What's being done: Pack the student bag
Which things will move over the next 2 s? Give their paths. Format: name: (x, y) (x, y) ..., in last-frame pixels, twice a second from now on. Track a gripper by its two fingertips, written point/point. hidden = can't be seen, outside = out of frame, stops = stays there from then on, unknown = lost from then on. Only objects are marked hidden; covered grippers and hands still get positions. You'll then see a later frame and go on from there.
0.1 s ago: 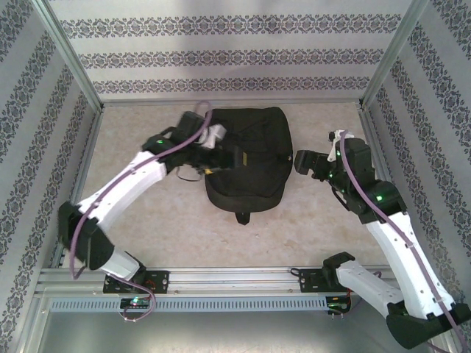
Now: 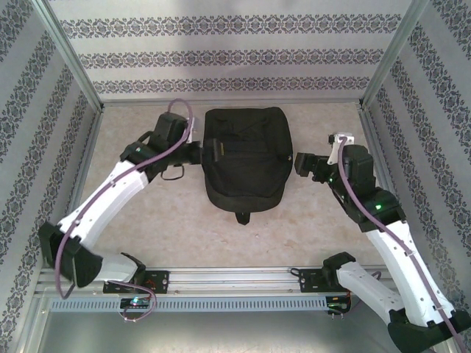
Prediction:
robot's left gripper: (194, 153)/(219, 151) (132, 182)/(157, 176) (133, 176)/(157, 172) (141, 164)/(166, 164) (142, 164)/(167, 165)
robot's right gripper: (302, 155)/(331, 157) (293, 162)/(320, 157) (310, 176)/(335, 178) (307, 156)/(332, 158) (306, 158)/(331, 159)

